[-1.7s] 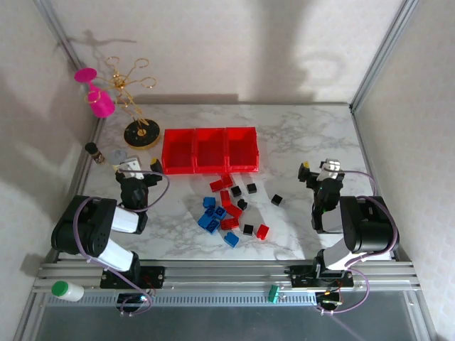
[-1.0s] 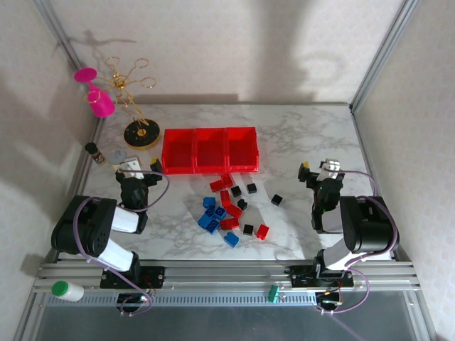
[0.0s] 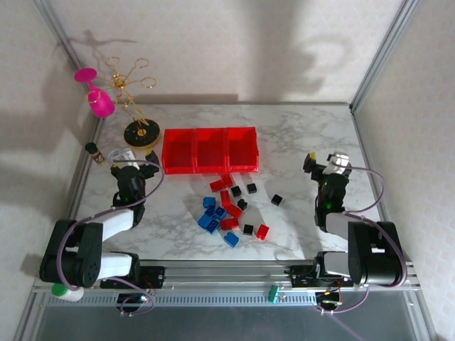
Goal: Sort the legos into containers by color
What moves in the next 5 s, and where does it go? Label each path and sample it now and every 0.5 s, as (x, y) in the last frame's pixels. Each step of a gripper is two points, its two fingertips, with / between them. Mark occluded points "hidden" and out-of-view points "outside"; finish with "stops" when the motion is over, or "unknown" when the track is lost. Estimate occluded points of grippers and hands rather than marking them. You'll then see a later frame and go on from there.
robot's left gripper: (123, 160)/(147, 152) (127, 156)/(148, 145) (149, 157)/(170, 149) (176, 167)/(199, 163) (203, 186)/(222, 188) (217, 194)/(234, 196) (220, 195)/(234, 197) (221, 197)/(233, 199) (223, 196)/(231, 198) (219, 182)/(227, 183) (174, 148)/(182, 146)
robot's right gripper: (314, 154)/(339, 160) (317, 149)/(338, 162) (288, 157)/(311, 166) (253, 171)/(276, 174) (246, 187)/(270, 190) (251, 190)/(275, 194) (252, 190)/(276, 195) (253, 190)/(277, 195) (253, 190)/(277, 195) (249, 187)/(273, 190) (231, 175)/(254, 176)

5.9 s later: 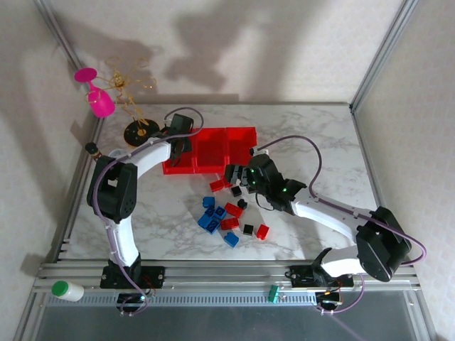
robot's left gripper: (173, 145)/(182, 143) (172, 138)/(184, 136) (194, 161)/(207, 161) (210, 180)/(225, 184) (212, 182)/(229, 189) (208, 182)/(223, 187) (209, 184)/(218, 188) (209, 185)/(216, 188) (200, 171)/(207, 172) (179, 147)/(185, 146) (178, 145)/(189, 144)
robot's right gripper: (230, 169)/(253, 170) (235, 164)/(258, 167) (244, 180)/(267, 183) (246, 190)/(268, 194) (246, 189)/(268, 193) (246, 188)/(268, 193) (246, 188)/(268, 193) (246, 187)/(268, 191) (236, 175)/(257, 177) (230, 169)/(251, 172) (230, 169)/(251, 171)

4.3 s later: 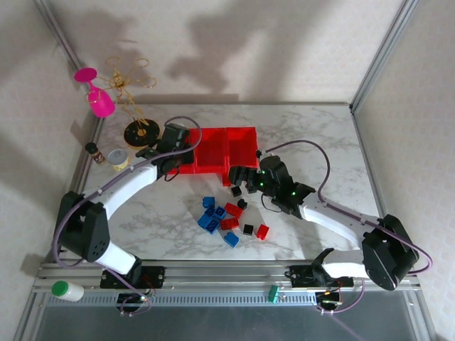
robot's left gripper: (181, 151)/(188, 151) (179, 145)/(188, 143) (176, 146)/(187, 144) (200, 165)/(214, 163) (217, 179)/(233, 177) (221, 177)/(235, 175) (222, 180)/(232, 179) (223, 180)/(230, 180) (212, 180)/(219, 179) (181, 155)/(189, 153) (172, 142)/(180, 139)
robot's right gripper: (232, 171)/(253, 173) (230, 168)/(251, 171) (235, 169)/(257, 172) (249, 176)/(271, 181) (253, 179)/(274, 185) (253, 178)/(274, 184) (253, 178)/(273, 184) (253, 178)/(273, 185) (247, 176)/(267, 181) (227, 175)/(247, 177) (224, 172)/(244, 174)

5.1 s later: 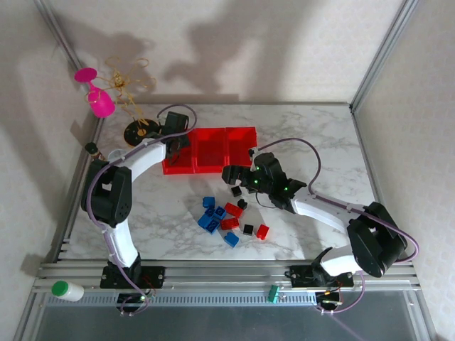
robot's left gripper: (172, 141)/(181, 138) (173, 142)/(184, 139) (206, 172)/(218, 172) (227, 202)/(241, 206) (231, 212)/(246, 217) (234, 210)/(251, 216) (237, 202)/(253, 207) (225, 197)/(245, 203) (228, 194)/(248, 203) (230, 198)/(245, 205) (232, 192)/(246, 198)
robot's right gripper: (225, 172)/(245, 174) (229, 169)/(250, 172) (248, 180)/(269, 184) (264, 201)/(286, 208) (268, 204)/(289, 212) (268, 205)/(290, 213) (269, 203)/(291, 212) (272, 200)/(293, 210) (272, 200)/(293, 209) (272, 200)/(293, 209) (271, 197)/(292, 206)

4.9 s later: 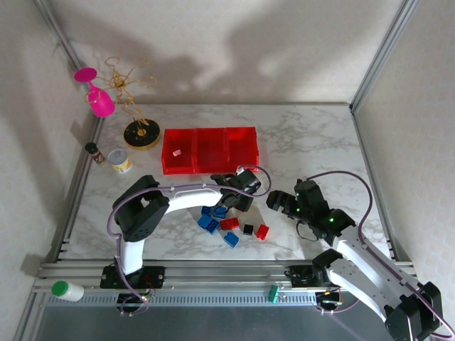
robot's left gripper: (231, 195)/(245, 201) (215, 172)/(230, 175) (171, 150)/(186, 147) (169, 139)/(183, 135) (171, 136)/(186, 132) (168, 134)/(186, 129) (175, 139)/(195, 135) (211, 169)/(231, 171) (229, 195)/(248, 199) (231, 208)/(247, 214) (229, 215)/(244, 223)
robot's right gripper: (271, 199)/(292, 208) (262, 187)/(282, 193) (239, 180)/(260, 182) (235, 179)/(255, 181) (236, 178)/(257, 180) (238, 175)/(259, 178) (251, 171)/(272, 176) (262, 192)/(283, 198) (269, 202)/(291, 211) (271, 204)/(293, 214) (272, 205)/(293, 215)

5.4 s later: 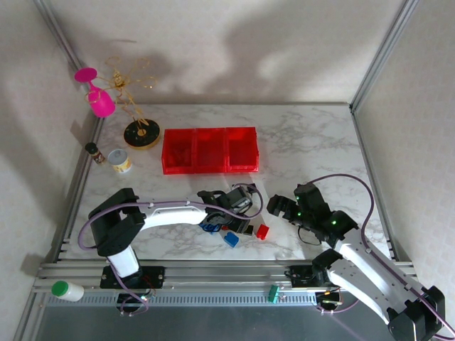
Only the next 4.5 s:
red lego brick: (230, 224) hidden hidden hidden (228, 204) hidden hidden hidden hidden (179, 150)
robot's left gripper: (229, 215)/(243, 223) (226, 220)/(239, 229) (222, 222)/(231, 229) (226, 221)/(231, 225) (224, 205)/(229, 207) (191, 165)/(196, 165) (176, 145)/(181, 144) (175, 145)/(183, 143) (176, 137)/(187, 135) (218, 171)/(231, 171)
robot's right gripper: (272, 205)/(293, 215) (271, 205)/(293, 215) (271, 204)/(292, 214) (271, 204)/(292, 214) (266, 197)/(287, 205) (247, 186)/(267, 191) (241, 182)/(260, 186) (240, 179)/(260, 183) (247, 176)/(268, 182) (266, 178)/(287, 187)

